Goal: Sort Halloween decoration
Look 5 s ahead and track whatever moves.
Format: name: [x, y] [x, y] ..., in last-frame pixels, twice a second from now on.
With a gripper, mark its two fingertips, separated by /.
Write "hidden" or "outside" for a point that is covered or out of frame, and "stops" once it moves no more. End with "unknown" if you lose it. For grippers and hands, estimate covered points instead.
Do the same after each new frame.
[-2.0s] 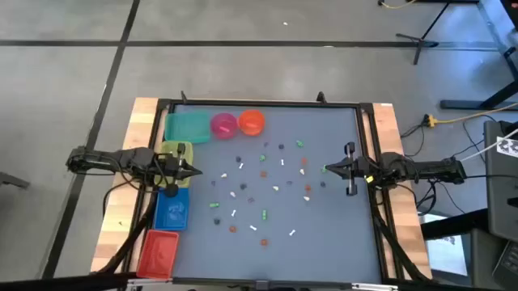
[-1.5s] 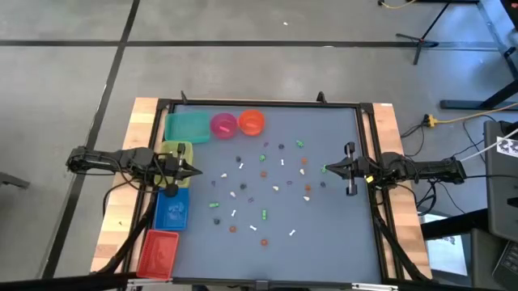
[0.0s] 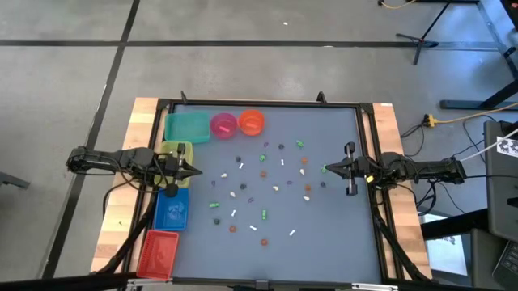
robot's right gripper: [325, 168]/[325, 167] [328, 163]/[328, 158] [331, 160]/[332, 148] [324, 162]/[327, 149] [320, 166]/[321, 153] [329, 169]/[327, 157] [329, 172]/[325, 161] [327, 172]/[325, 165] stops

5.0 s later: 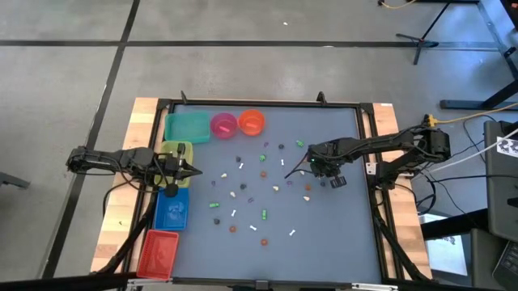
green candy-shaped decoration: hidden hidden hidden hidden [272, 135] [257, 112] [253, 114] [248, 119] stops
robot's left gripper: [203, 173]/[203, 173] [203, 173]/[203, 173] [203, 173]/[203, 173] [203, 173]/[203, 173] [202, 167]/[202, 167] [201, 159]/[201, 159] [201, 159]/[201, 159] [198, 156]/[198, 156] [201, 149]/[201, 149] [230, 139]/[231, 143] [237, 144]/[238, 151]
robot's right gripper: [327, 171]/[325, 167] [327, 172]/[325, 168] [319, 169]/[319, 167] [294, 153]/[293, 152] [271, 124]/[271, 123] [258, 114]/[258, 112] [257, 114]/[258, 112] [257, 117]/[258, 108] [280, 115]/[281, 105] [312, 125]/[315, 115] [320, 141]/[322, 132]

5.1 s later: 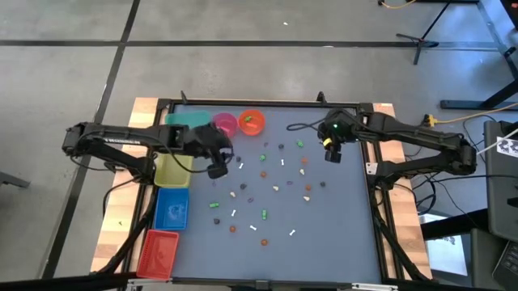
robot's left gripper: [233, 149]/[234, 156] [218, 167]/[219, 173] [218, 178]/[215, 184] [215, 181]/[212, 186] [215, 181]/[212, 187] [216, 182]/[213, 186] [215, 183]/[214, 185] [215, 184]/[214, 184] [214, 184]/[214, 184] [218, 183]/[218, 183] [230, 167]/[230, 167]

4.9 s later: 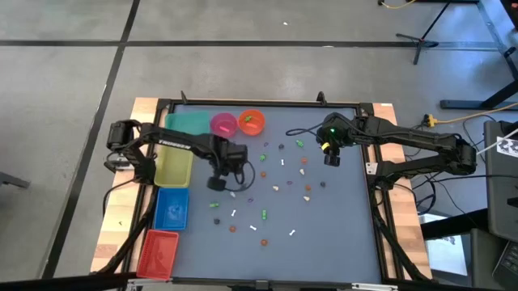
robot's left gripper: [228, 172]/[228, 172] [233, 148]/[233, 148] [236, 131]/[236, 131] [232, 125]/[232, 125] [230, 121]/[231, 124] stops
robot's right gripper: [320, 147]/[322, 138] [320, 147]/[322, 138] [320, 147]/[322, 138] [320, 147]/[322, 138] [320, 147]/[322, 138] [313, 143]/[316, 134] [298, 138]/[302, 131] [299, 140]/[303, 134] stops

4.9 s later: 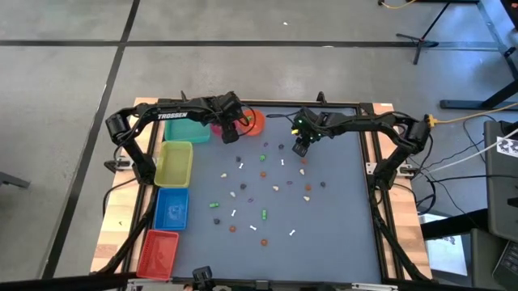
green candy-shaped decoration: hidden hidden hidden hidden hidden [261, 116] [259, 116] [254, 116] [251, 119] [248, 123] [245, 126]
robot's left gripper: [232, 118]/[234, 125] [232, 118]/[234, 125] [232, 118]/[234, 125] [232, 118]/[234, 125] [234, 121]/[236, 128] [239, 135]/[241, 142] [241, 144]/[243, 152] [242, 151]/[244, 159] [242, 152]/[245, 159] [240, 148]/[245, 154] [237, 151]/[242, 156]
robot's right gripper: [298, 143]/[302, 137] [296, 148]/[300, 141] [297, 145]/[299, 142] [297, 144]/[298, 142] [283, 131]/[284, 129] [267, 120]/[268, 118] [257, 114]/[257, 112] [255, 117]/[256, 115] [254, 118]/[256, 112] [257, 115]/[260, 107] [279, 112]/[282, 103]

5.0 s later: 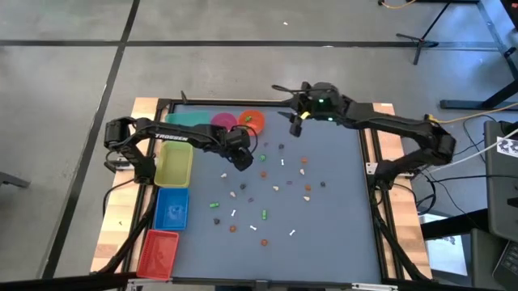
robot's left gripper: [237, 151]/[242, 156] [238, 153]/[243, 158] [238, 156]/[242, 161] [238, 156]/[243, 161] [238, 158]/[241, 161] [238, 158]/[241, 160] [239, 153]/[242, 156] [225, 134]/[227, 136] [198, 124]/[201, 126] [195, 120]/[200, 123] [194, 119]/[202, 125]
robot's right gripper: [279, 112]/[282, 103] [301, 116]/[303, 107] [301, 118]/[304, 109] [301, 118]/[303, 109] [301, 118]/[303, 109] [301, 118]/[303, 109] [301, 118]/[303, 109] [300, 121]/[302, 112] [295, 127]/[296, 118] [292, 130]/[292, 122] [292, 130]/[293, 122]

